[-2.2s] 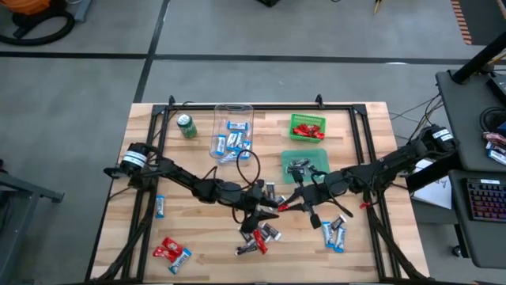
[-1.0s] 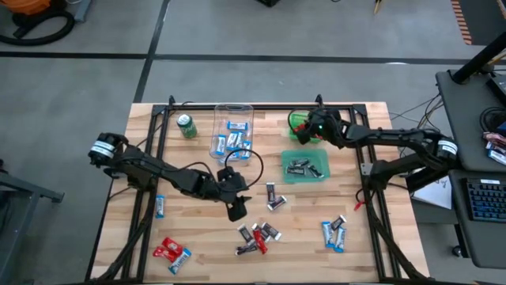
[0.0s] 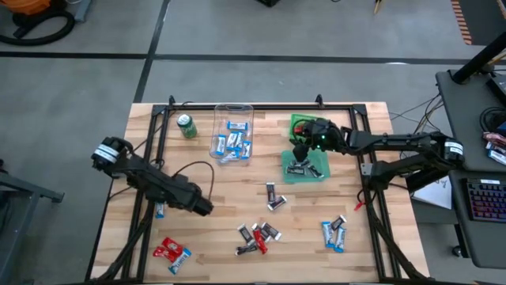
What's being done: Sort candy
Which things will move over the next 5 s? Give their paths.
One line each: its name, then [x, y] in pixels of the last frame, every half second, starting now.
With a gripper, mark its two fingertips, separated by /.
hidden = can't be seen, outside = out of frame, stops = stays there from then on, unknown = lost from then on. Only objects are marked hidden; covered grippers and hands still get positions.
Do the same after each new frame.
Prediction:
blue candy bar: [160, 206] [163, 208] [201, 209] [250, 209] [257, 208] [256, 205] [258, 205] [253, 197] [246, 166] [235, 134] [231, 127]
robot's left gripper: [163, 199]/[170, 201] [157, 205]/[162, 206] [186, 203]/[187, 203] [257, 222]/[257, 222] [257, 209]/[257, 209] [258, 207]/[258, 207] [259, 207]/[259, 208] [255, 199]/[256, 202] [239, 182]/[242, 192] [220, 172]/[225, 184] [213, 190]/[217, 199]
robot's right gripper: [290, 140]/[295, 134] [288, 144]/[293, 137] [287, 147]/[292, 140] [283, 192]/[281, 183] [278, 205]/[275, 194] [261, 213]/[258, 202] [256, 209]/[255, 206] [253, 199]/[253, 198] [246, 170]/[247, 169] [238, 132]/[238, 132] [231, 128]/[233, 123]

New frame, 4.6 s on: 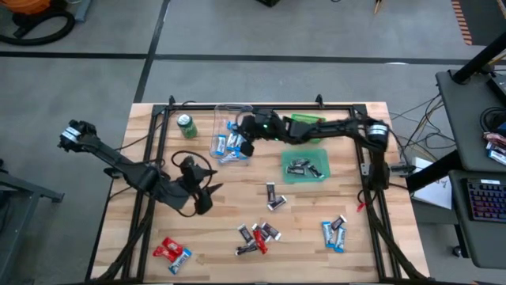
red candy bar: [172, 246] [172, 246] [172, 246] hidden hidden hidden [233, 212] [255, 200] [259, 204] [274, 175] [289, 145]
robot's left gripper: [217, 173]/[222, 184] [212, 196]/[216, 204] [189, 226]/[196, 234] [172, 245]/[172, 257] [172, 237]/[172, 249] [185, 232]/[185, 233] [246, 213]/[246, 213] [257, 198]/[257, 199] [263, 202]/[263, 202] [262, 200]/[264, 205] [252, 194]/[254, 203]
robot's right gripper: [235, 128]/[235, 128] [233, 128]/[235, 122] [250, 152]/[251, 144] [266, 181]/[265, 172] [268, 188]/[267, 179] [276, 199]/[274, 190] [279, 205]/[277, 195] [266, 207]/[265, 197] [259, 207]/[258, 198] [259, 203]/[259, 202] [288, 152]/[288, 152]

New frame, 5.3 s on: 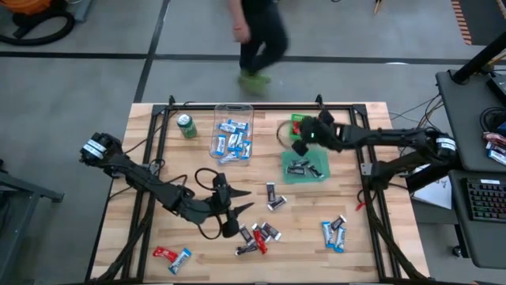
dark brown candy bar: [277, 203] [277, 203] [277, 203] [277, 203] [276, 203] [276, 203] [274, 207] [269, 215] [264, 224] [259, 228] [259, 224]
robot's left gripper: [251, 194]/[254, 203] [249, 194]/[251, 203] [256, 200]/[259, 207] [262, 199]/[266, 206] [258, 201]/[261, 209] [241, 196]/[244, 205] [242, 202]/[245, 210] [249, 215]/[252, 224] [256, 225]/[257, 234] [258, 229]/[259, 232] [255, 223]/[255, 223]
robot's right gripper: [300, 128]/[301, 127] [298, 129]/[303, 124] [293, 172]/[295, 166] [300, 212]/[299, 203] [284, 211]/[283, 203] [278, 207]/[277, 200] [277, 205]/[277, 204] [269, 216]/[269, 215] [260, 230]/[260, 230] [260, 230]/[260, 230] [261, 228]/[258, 219]

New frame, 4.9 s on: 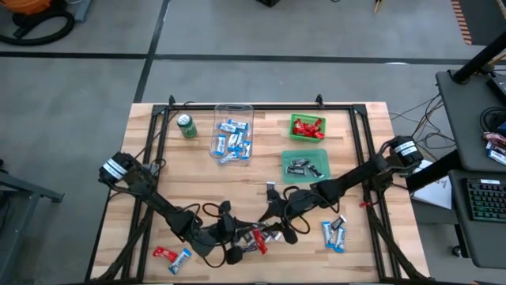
dark brown candy bar: [259, 224] [260, 222] hidden hidden hidden [301, 161] hidden [301, 161] stops
robot's left gripper: [256, 226]/[256, 226] [256, 220]/[256, 220] [255, 220]/[255, 222] [244, 218]/[244, 221] [235, 210]/[235, 213] [233, 211]/[234, 213] [216, 235]/[217, 240] [190, 249]/[194, 253] [183, 254]/[187, 258] [182, 255]/[184, 259] [190, 247]/[190, 247]
robot's right gripper: [261, 230]/[258, 222] [260, 226]/[258, 217] [261, 221]/[260, 220] [290, 181]/[290, 180] [304, 155]/[306, 152] [297, 174]/[299, 167] [302, 204]/[302, 196] stops

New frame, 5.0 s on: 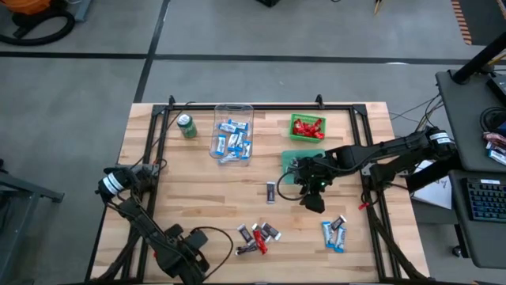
robot's left gripper: [190, 247]/[190, 247] [184, 253]/[185, 254] [178, 258]/[187, 263] [190, 253]/[191, 254] [213, 227]/[213, 227] [232, 163]/[232, 164] [230, 126]/[230, 126] [228, 121]/[230, 125] [228, 122]/[232, 127] [244, 150]/[247, 157] [243, 203]/[244, 212]
robot's right gripper: [301, 204]/[301, 195] [302, 205]/[301, 196] [301, 205]/[301, 196] [301, 204]/[301, 194] [300, 216]/[299, 206] [288, 214]/[286, 205] [288, 214]/[287, 205] [306, 226]/[307, 218] [324, 236]/[328, 228] [341, 233]/[347, 225] [340, 229]/[339, 219]

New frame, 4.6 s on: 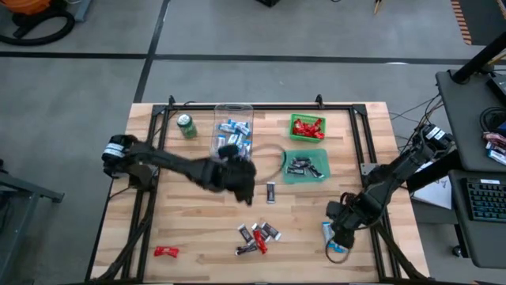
robot's left gripper: [247, 161]/[249, 168] [242, 209]/[243, 218] [242, 209]/[244, 217] [242, 210]/[244, 219] [244, 209]/[246, 217] [246, 207]/[249, 215] [247, 205]/[250, 212] [248, 203]/[251, 210] [249, 203]/[253, 211] [249, 201]/[253, 208] [250, 197]/[254, 205]
robot's right gripper: [343, 233]/[345, 224] [340, 228]/[339, 218] [339, 227]/[338, 221] [333, 214]/[333, 214] [316, 175]/[316, 175] [312, 158]/[312, 158] [307, 159]/[310, 153] [304, 161]/[309, 154] [322, 201]/[324, 192] [327, 208]/[331, 201] [316, 196]/[321, 191]

